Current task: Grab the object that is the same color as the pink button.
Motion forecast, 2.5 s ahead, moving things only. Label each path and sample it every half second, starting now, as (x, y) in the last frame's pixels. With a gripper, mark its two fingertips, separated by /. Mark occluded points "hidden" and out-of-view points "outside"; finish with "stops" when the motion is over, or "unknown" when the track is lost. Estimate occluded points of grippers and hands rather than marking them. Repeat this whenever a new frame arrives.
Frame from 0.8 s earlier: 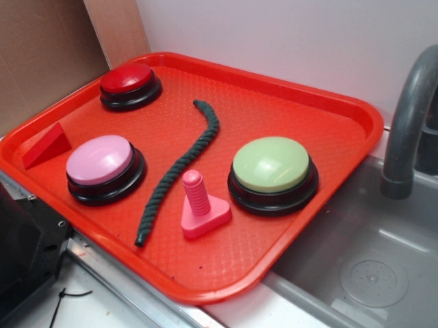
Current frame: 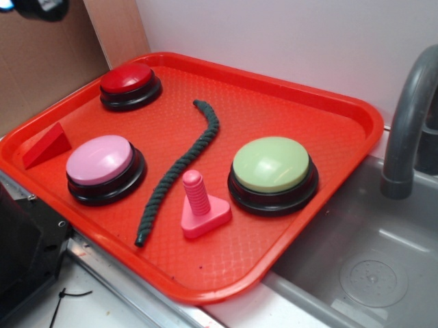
robot's right gripper: (17, 9)/(57, 13) (88, 75)/(141, 73) (142, 134)/(201, 134) (176, 174)/(235, 173) (195, 195)/(244, 197) (200, 196)/(230, 199)

